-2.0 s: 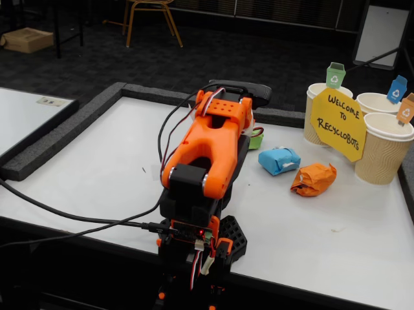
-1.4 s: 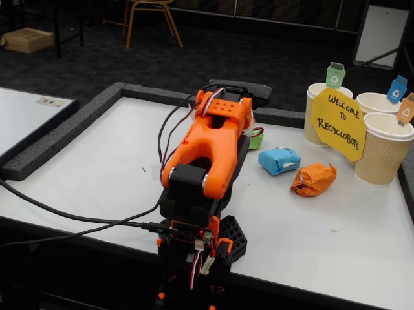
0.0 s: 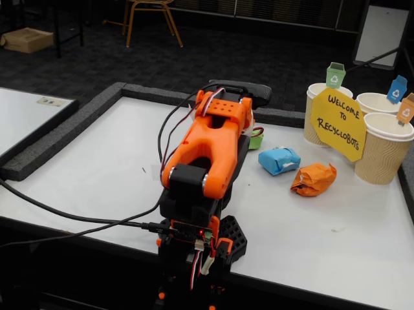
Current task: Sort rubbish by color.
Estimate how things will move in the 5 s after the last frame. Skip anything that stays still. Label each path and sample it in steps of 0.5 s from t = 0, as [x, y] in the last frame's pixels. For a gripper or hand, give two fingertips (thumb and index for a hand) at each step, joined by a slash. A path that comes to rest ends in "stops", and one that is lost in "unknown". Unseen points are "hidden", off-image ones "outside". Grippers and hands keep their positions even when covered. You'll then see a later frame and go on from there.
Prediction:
gripper: [233, 167]/[233, 167] [233, 167]/[233, 167] [233, 167]/[233, 167] [233, 167]/[233, 167] [233, 167]/[233, 167] [235, 167]/[235, 167] [235, 167]/[235, 167] [240, 165]/[241, 161] [251, 134]/[254, 128] [259, 103]/[262, 96] [266, 107]/[270, 100]

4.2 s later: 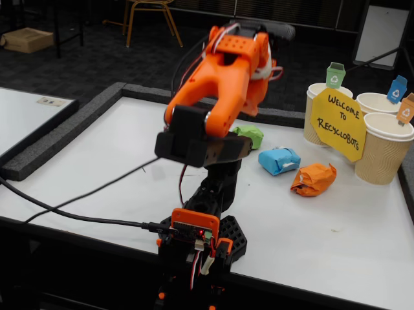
orange crumpled paper: [314, 180] [314, 180] [314, 180] [314, 180] [314, 180] [314, 180] [314, 180] [315, 178] [317, 177] [311, 164] [304, 144]
gripper: [255, 115]/[258, 109] [264, 102]/[268, 94] [266, 108]/[269, 100] [267, 108]/[269, 100] [287, 125]/[290, 117] [302, 142]/[301, 136] [310, 161]/[307, 153] [318, 182]/[315, 175] [324, 189]/[321, 180] [322, 185]/[321, 183] [311, 152]/[310, 149]

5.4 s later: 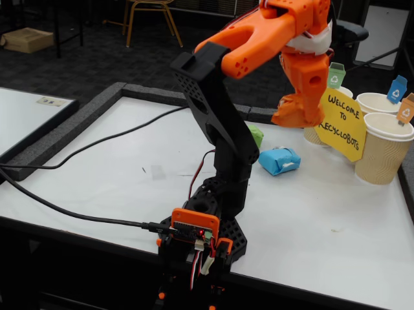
orange crumpled paper: [298, 112] [330, 98] [374, 94] [397, 96] hidden hidden hidden hidden hidden hidden hidden
human hand with wristwatch: outside outside outside [11, 86]/[26, 100] [7, 84]/[19, 96] [2, 81]/[12, 91] outside outside outside outside outside
gripper: [308, 122]/[307, 119] [340, 101]/[339, 99] [388, 98]/[386, 96] [413, 101]/[411, 99] outside/[411, 97] outside/[408, 95] [395, 99]/[395, 99] [344, 90]/[344, 90] [293, 88]/[292, 88] [288, 107]/[288, 107] [280, 132]/[280, 132]

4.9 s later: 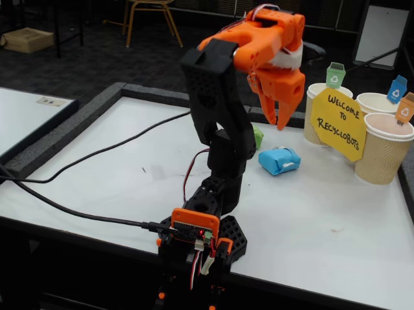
blue crumpled paper: [279, 161] [279, 161] [279, 161] [281, 161] [285, 162] [288, 146] [292, 107] [311, 83] [345, 67] [372, 63] [381, 67]
human hand with wristwatch: outside outside outside outside outside outside outside outside outside [14, 49]/[30, 58] [25, 52]/[42, 61]
gripper: [279, 130]/[279, 130] [288, 141]/[288, 141] [291, 148]/[285, 144] [289, 164]/[278, 155] [286, 173]/[283, 170] [288, 156]/[286, 154] [290, 116]/[288, 114] [309, 98]/[307, 96] [348, 74]/[347, 73] [378, 71]/[376, 70] [383, 83]/[381, 82]

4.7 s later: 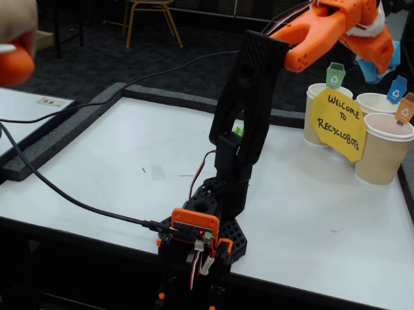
blue crumpled paper: [379, 63] [381, 70] [382, 76] [385, 80] [393, 77] [391, 77] [379, 89] [374, 94] hidden hidden hidden
human hand with wristwatch: [14, 49]/[30, 58] [33, 53]/[50, 62] [43, 57]/[60, 67] [43, 54]/[60, 64] [48, 48]/[64, 57] [47, 61]/[63, 72] [26, 96]/[41, 107] [23, 101]/[39, 111] outside outside outside
gripper: [383, 70]/[381, 69] [384, 86]/[383, 85] [389, 82]/[381, 75] [390, 84]/[379, 74] [397, 83]/[395, 81] [399, 81]/[388, 71] [391, 89]/[375, 74] [391, 84]/[375, 70] [395, 77]/[381, 65] [354, 107]/[349, 103] [347, 67]/[347, 67]

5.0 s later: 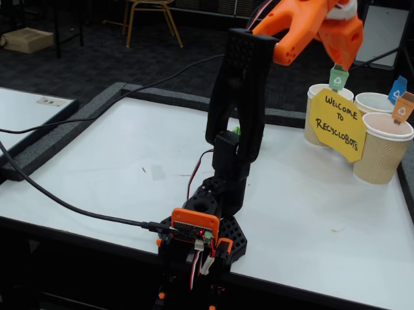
green crumpled paper: [248, 138] [248, 138] [248, 138] [248, 138] [248, 138] [248, 138] [248, 138] [248, 138] [248, 138] [250, 140] [257, 127]
gripper: [347, 67]/[347, 67] [344, 49]/[344, 49] [318, 68]/[318, 68] [301, 82]/[301, 82] [265, 93]/[265, 93] [255, 109]/[255, 109] [260, 120]/[260, 120] [263, 118]/[256, 113] [263, 135]/[250, 127] [258, 146]/[254, 144] [263, 129]/[261, 128]

